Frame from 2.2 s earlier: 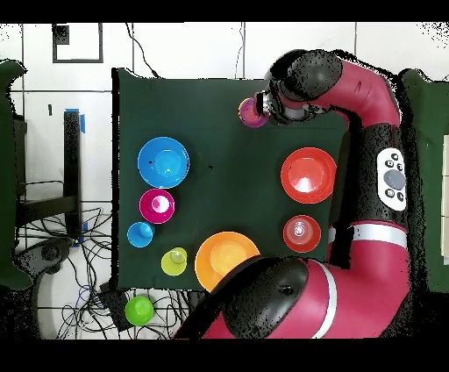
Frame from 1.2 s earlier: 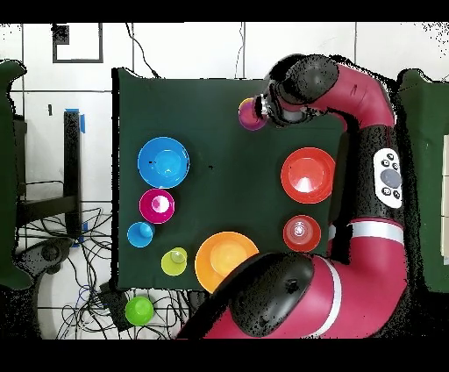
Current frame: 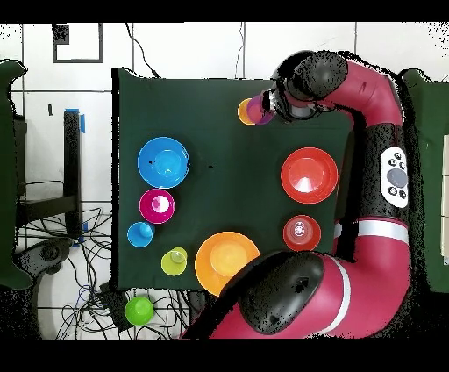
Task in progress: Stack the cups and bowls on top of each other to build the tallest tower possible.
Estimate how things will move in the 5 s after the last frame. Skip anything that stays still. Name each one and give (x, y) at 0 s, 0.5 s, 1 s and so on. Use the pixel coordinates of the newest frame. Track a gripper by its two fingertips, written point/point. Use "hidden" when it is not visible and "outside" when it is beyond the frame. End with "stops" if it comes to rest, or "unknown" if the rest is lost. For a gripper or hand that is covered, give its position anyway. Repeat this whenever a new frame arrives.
purple translucent cup: (260, 110) (261, 109) (262, 109) (264, 105) (263, 99) (260, 98) (259, 98) (258, 98) (255, 102) (255, 101) (259, 96)
gripper: (274, 110)/(274, 110) (274, 110)/(274, 110) (275, 110)/(275, 110) (278, 103)/(278, 103) (276, 98)/(276, 98) (272, 97)/(272, 97) (272, 97)/(272, 97) (272, 98)/(272, 98) (268, 104)/(268, 104) (269, 102)/(269, 102) (273, 96)/(273, 96)

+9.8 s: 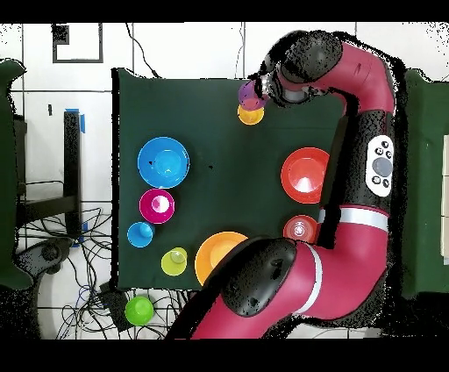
purple translucent cup: (253, 95) (253, 95) (253, 96) (251, 98) (250, 101) (252, 101) (255, 98) (255, 99) (255, 99) (255, 99) (253, 106)
gripper: (266, 96)/(266, 96) (266, 96)/(266, 96) (266, 97)/(266, 97) (265, 99)/(265, 99) (264, 103)/(264, 103) (266, 101)/(266, 101) (269, 100)/(269, 100) (269, 100)/(269, 100) (269, 100)/(269, 100) (269, 100)/(269, 100) (262, 100)/(276, 100)

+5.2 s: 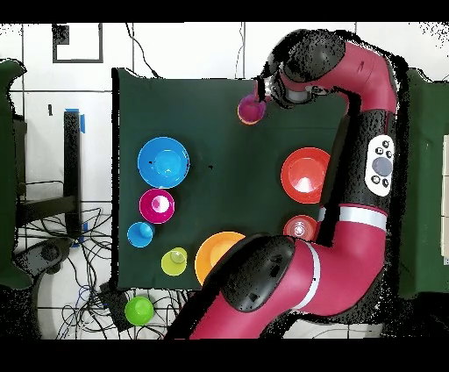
gripper: (262, 100)/(276, 100) (262, 100)/(276, 100) (259, 104)/(273, 105) (246, 101)/(261, 102) (224, 104)/(240, 104) (209, 123)/(225, 123) (191, 145)/(207, 146) (172, 168)/(187, 169) (165, 171)/(181, 172) (164, 163)/(179, 165) (159, 165)/(174, 167)

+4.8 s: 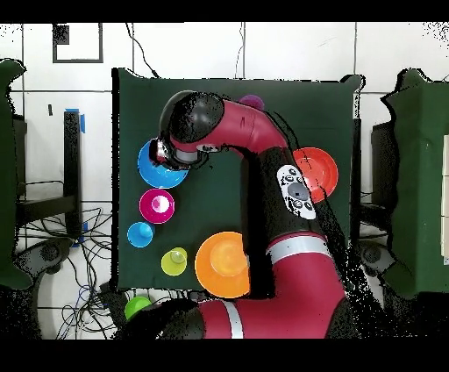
gripper: (160, 164)/(175, 165) (157, 175)/(172, 177) (155, 193)/(169, 194) (153, 202)/(168, 203) (151, 219)/(165, 220) (151, 227)/(165, 228) (152, 223)/(166, 224) (148, 226)/(161, 228) (143, 232)/(157, 233) (142, 230)/(156, 231) (140, 234)/(153, 235)

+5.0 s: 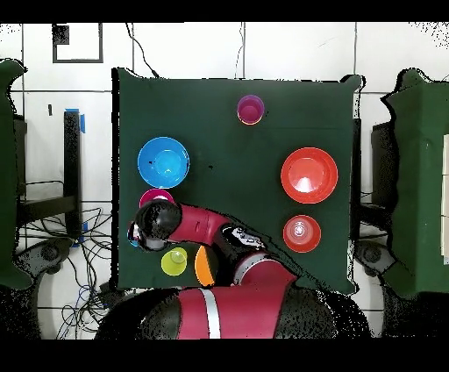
small blue cup: (140, 234) (140, 234) (137, 242) (135, 245) (135, 242) (139, 225) (138, 223) (141, 207) (155, 187) (178, 167) (201, 155)
gripper: (140, 235)/(153, 236) (139, 238)/(152, 240) (139, 244)/(152, 245) (145, 244)/(145, 244) (146, 241)/(146, 241) (153, 222)/(153, 222) (153, 222)/(153, 222) (156, 210)/(156, 210) (172, 184)/(172, 184) (194, 166)/(194, 166) (220, 154)/(220, 154)

